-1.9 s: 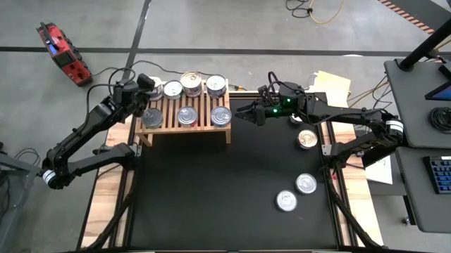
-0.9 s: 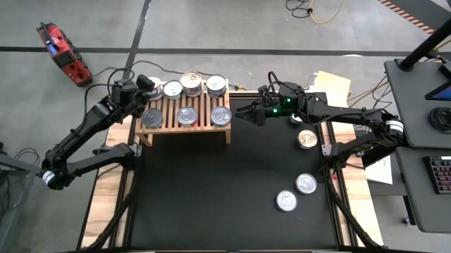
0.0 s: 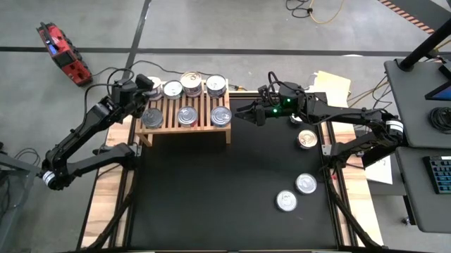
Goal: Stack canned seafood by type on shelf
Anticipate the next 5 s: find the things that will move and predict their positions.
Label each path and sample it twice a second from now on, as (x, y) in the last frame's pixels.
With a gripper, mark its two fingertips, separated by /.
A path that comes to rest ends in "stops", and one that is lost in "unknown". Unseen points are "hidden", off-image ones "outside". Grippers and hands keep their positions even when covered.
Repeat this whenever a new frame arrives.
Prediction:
left gripper: (153, 85)/(157, 94) (153, 85)/(157, 94) (153, 85)/(157, 94) (153, 85)/(157, 94) (153, 85)/(157, 95) (154, 85)/(156, 95) (155, 86)/(155, 95) (157, 87)/(154, 96) (158, 88)/(152, 96) (160, 91)/(152, 99) (161, 93)/(152, 100)

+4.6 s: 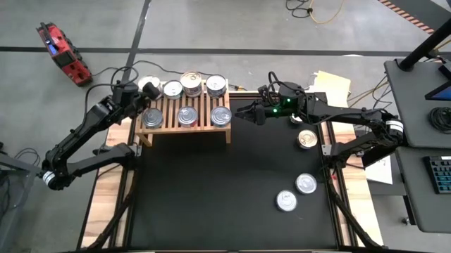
flat silver can: (306, 184) (306, 184) (306, 184) (306, 184) (306, 184) (306, 184) (306, 184) (306, 184) (306, 184) hidden (289, 186)
left gripper: (160, 92)/(151, 99) (161, 93)/(152, 101) (161, 94)/(152, 102) (163, 96)/(153, 105) (166, 104)/(159, 115) (169, 112)/(165, 124) (170, 113)/(167, 127) (174, 110)/(171, 125) (182, 109)/(177, 125) (187, 106)/(179, 127) (194, 111)/(178, 134)
right gripper: (236, 110)/(235, 115) (237, 110)/(235, 116) (238, 111)/(236, 116) (242, 114)/(241, 119) (259, 126)/(261, 133) (276, 139)/(282, 147) (285, 143)/(292, 152) (289, 152)/(297, 161) (291, 171)/(301, 179) (292, 191)/(303, 197) (284, 185)/(294, 193)

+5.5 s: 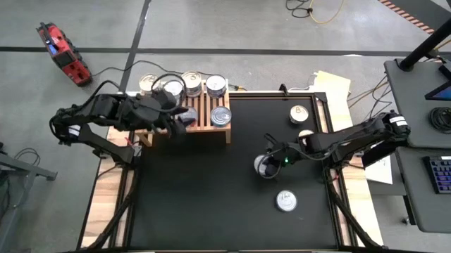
flat silver can: (264, 165) (264, 165) (255, 168) (244, 172) (234, 175) stops
left gripper: (196, 119)/(178, 142) (195, 136)/(167, 157) (198, 149)/(176, 172) (201, 163)/(184, 185) (204, 177)/(192, 198) (207, 168)/(197, 189) (218, 175)/(208, 196) (229, 179)/(219, 201) (236, 176)/(223, 197) (234, 176)/(222, 196) (232, 176)/(220, 195)
right gripper: (262, 162)/(268, 175) (278, 150)/(286, 160) (272, 154)/(280, 164) (265, 158)/(272, 168) (259, 162)/(265, 172) (253, 155)/(259, 165) (250, 157)/(256, 167) (250, 160)/(255, 169) (246, 164)/(252, 173) (240, 168)/(246, 177) (238, 169)/(245, 177)

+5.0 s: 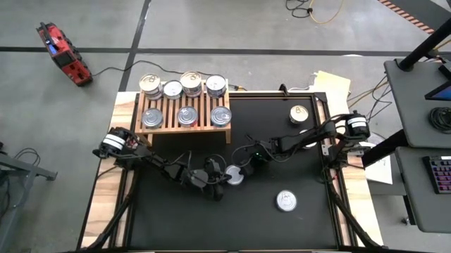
flat silver can: (234, 175) (233, 175) (233, 175) (232, 175) (231, 175) (232, 175) (232, 174) (234, 175) (235, 175) (239, 161) (242, 148)
left gripper: (232, 176)/(220, 195) (229, 177)/(218, 195) (227, 178)/(217, 197) (226, 179)/(216, 198) (226, 181)/(217, 199) (226, 181)/(218, 198) (227, 181)/(218, 199) (227, 181)/(218, 199) (228, 181)/(218, 199) (226, 175)/(214, 191) (224, 169)/(210, 183)
right gripper: (238, 169)/(245, 177) (237, 169)/(244, 177) (237, 171)/(243, 177) (234, 173)/(242, 177) (232, 174)/(242, 178) (232, 174)/(241, 179) (230, 174)/(240, 180) (229, 176)/(239, 181) (229, 177)/(238, 183) (234, 162)/(242, 168) (240, 148)/(246, 153)

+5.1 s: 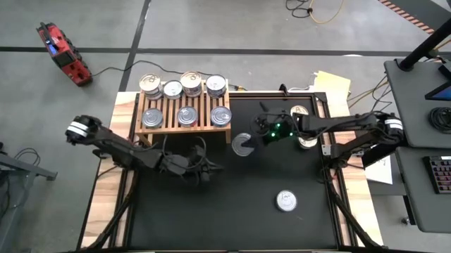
flat silver can: (243, 145) (243, 136) (247, 124) (239, 115) (237, 114) (238, 111) (242, 113) stops
left gripper: (224, 168)/(209, 181) (210, 143)/(202, 166) (192, 127)/(183, 150) (189, 112)/(177, 134) (193, 110)/(177, 133) (202, 111)/(191, 132) (194, 115)/(188, 134) (188, 115)/(186, 134) (183, 115)/(182, 134) (182, 117)/(177, 134) (182, 115)/(177, 133)
right gripper: (241, 145)/(247, 150) (241, 135)/(246, 140) (245, 123)/(249, 127) (238, 114)/(242, 118) (235, 113)/(240, 117) (237, 109)/(241, 114) (241, 112)/(245, 116) stops

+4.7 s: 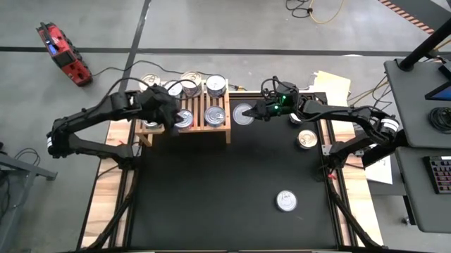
flat silver can: (243, 115) (243, 115) (243, 115) (243, 115) (243, 115) (243, 115) (243, 115) (243, 115) (241, 113) (237, 111) (227, 106)
silver can with red label: (183, 119) (180, 115) (175, 116) stops
bluish silver can: (215, 117) (215, 117) (215, 117) (215, 117) (215, 117) (215, 117) (209, 116) (198, 116) stops
left gripper: (183, 118)/(175, 135) (181, 113)/(179, 132) (177, 110)/(177, 131) (185, 107)/(178, 131) (198, 108)/(188, 131) (208, 113)/(202, 131) (206, 114)/(203, 131) (195, 111)/(195, 131) (193, 110)/(190, 130) (192, 91)/(185, 118) (192, 86)/(184, 115)
right gripper: (242, 113)/(246, 117) (242, 113)/(246, 117) (242, 113)/(246, 117) (242, 113)/(246, 117) (242, 113)/(246, 117) (242, 114)/(246, 117) (242, 114)/(246, 117) (242, 114)/(246, 117) (239, 113)/(244, 116) (235, 110)/(239, 114) (225, 104)/(230, 109)

